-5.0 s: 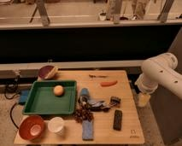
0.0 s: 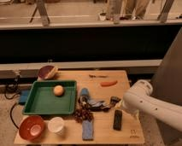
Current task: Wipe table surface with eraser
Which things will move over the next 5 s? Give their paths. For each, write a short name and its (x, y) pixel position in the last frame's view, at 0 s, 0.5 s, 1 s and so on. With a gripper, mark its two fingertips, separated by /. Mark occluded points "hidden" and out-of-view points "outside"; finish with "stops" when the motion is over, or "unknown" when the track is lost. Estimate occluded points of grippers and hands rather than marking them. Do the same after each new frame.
robot's right gripper: (135, 118)/(115, 108) (134, 119)/(113, 109) (132, 120)/(112, 111) (131, 121)/(111, 112) (127, 121)/(114, 115) (121, 119)/(118, 118) (119, 119)/(116, 118) (126, 121)/(112, 114) (128, 121)/(108, 113) (127, 122)/(107, 115) (125, 122)/(110, 116)

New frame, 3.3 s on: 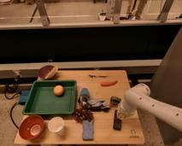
black rectangular eraser: (118, 120) (118, 120) (118, 120) (117, 120) (118, 120) (118, 119) (119, 119) (120, 118) (120, 117) stops
robot's right gripper: (124, 120)/(114, 115) (128, 121)/(109, 113) (127, 122)/(108, 114) (126, 122)/(107, 115) (121, 121)/(113, 118) (118, 119)/(117, 118) (117, 119)/(116, 118) (118, 118)/(117, 117) (119, 117)/(118, 116) (121, 116)/(120, 115) (122, 117)/(121, 116)

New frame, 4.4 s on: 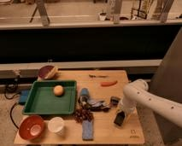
black rectangular eraser: (121, 117) (121, 118) (120, 122) (118, 127) (118, 130) (119, 130) (123, 125) (123, 121) (118, 123) (118, 130) (122, 137)
robot's right gripper: (121, 116)/(120, 115) (122, 116)/(121, 115) (119, 120)/(117, 120) (116, 126)/(115, 126) (118, 130)/(117, 130) (121, 130)/(120, 129) (126, 124)/(125, 124) (125, 120)/(124, 120) (118, 122)/(117, 121) (119, 129)/(118, 128) (122, 136)/(121, 136)

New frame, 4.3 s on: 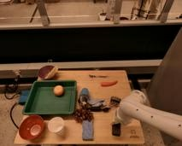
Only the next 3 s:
black rectangular eraser: (116, 126) (120, 136) (125, 135) (123, 128) (116, 123) (112, 128) (117, 135)
robot's right gripper: (117, 124)/(116, 124) (121, 134)/(119, 134) (127, 134)/(126, 134) (125, 126)/(123, 126) (117, 122)/(115, 121) (112, 126)/(111, 126) (120, 133)/(119, 133)

